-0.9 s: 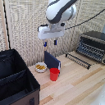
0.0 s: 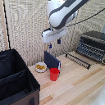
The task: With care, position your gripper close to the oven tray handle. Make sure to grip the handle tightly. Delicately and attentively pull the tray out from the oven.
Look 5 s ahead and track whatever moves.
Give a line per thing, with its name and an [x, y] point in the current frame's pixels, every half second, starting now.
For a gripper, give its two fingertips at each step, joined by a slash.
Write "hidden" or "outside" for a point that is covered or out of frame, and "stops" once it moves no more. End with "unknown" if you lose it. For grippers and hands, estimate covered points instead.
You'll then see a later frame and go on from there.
gripper: [59, 44]/[51, 47] [62, 42]/[55, 47] [64, 39]/[58, 45] [68, 37]/[61, 43] [70, 37]/[64, 43] [73, 37]/[68, 44] [78, 39]/[73, 46] [82, 40]/[77, 48] [84, 43]/[79, 50] [87, 44]/[83, 51] [89, 45]/[85, 52]

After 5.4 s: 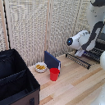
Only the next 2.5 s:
dark metal oven tray: [95, 48] [95, 48] [95, 48] [95, 48] [94, 49] [91, 50]
gripper: [91, 45]/[87, 52] [93, 46]/[89, 53] [94, 48]/[92, 51] [92, 48]/[92, 49] [89, 50]/[88, 50] [83, 52]/[83, 52]

